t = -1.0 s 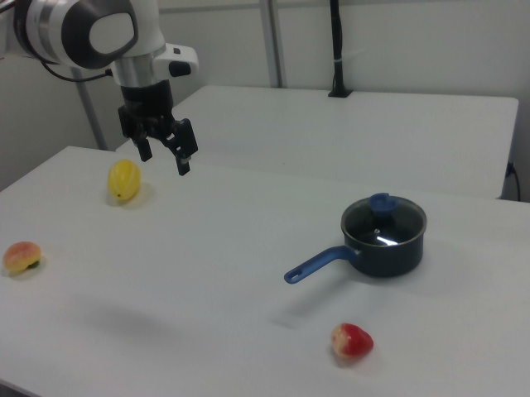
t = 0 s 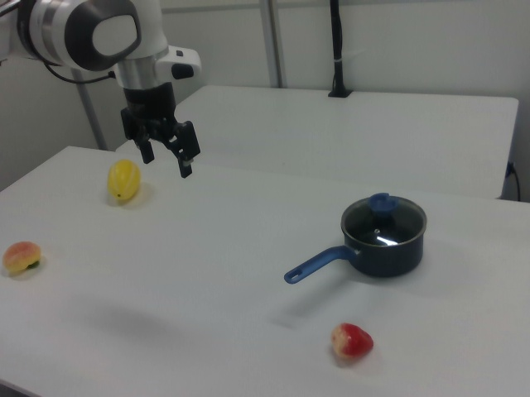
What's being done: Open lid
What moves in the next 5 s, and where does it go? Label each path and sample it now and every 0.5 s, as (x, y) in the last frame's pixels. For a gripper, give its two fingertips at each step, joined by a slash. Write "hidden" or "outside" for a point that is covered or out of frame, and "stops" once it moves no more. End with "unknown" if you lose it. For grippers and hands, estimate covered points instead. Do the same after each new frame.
glass lid with blue knob: (383, 219) (383, 219) (383, 219) (383, 219) (383, 219) (383, 219) (384, 220) (386, 222) (386, 215) (386, 209) (383, 200)
gripper: (185, 174)/(151, 162) (253, 168)/(221, 152) (322, 178)/(295, 160) (363, 194)/(337, 176) (382, 200)/(356, 180) (391, 205)/(365, 187) (397, 211)/(369, 196) (395, 211)/(374, 200) (395, 211)/(376, 201) (395, 209)/(376, 198) (393, 187)/(373, 177)

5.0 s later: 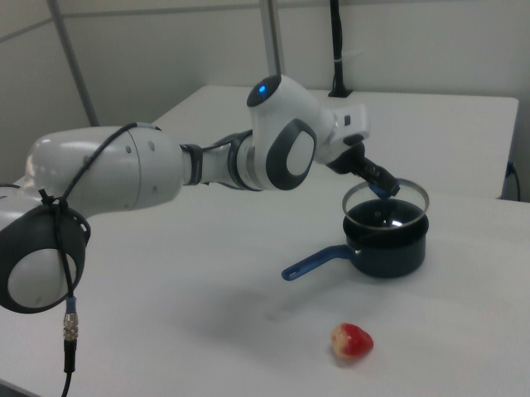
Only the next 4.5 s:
glass lid with blue knob: (386, 203) (354, 171) (278, 177) (239, 208) (209, 244) (195, 266) (191, 279) (190, 285) stops
gripper: (394, 191)/(374, 181) (363, 157)/(343, 149) (284, 161)/(266, 154) (238, 192)/(219, 187) (214, 229)/(194, 226) (206, 255)/(185, 252) (199, 264)/(177, 262) (197, 271)/(175, 269) (197, 263)/(167, 259) (177, 193)/(149, 186)

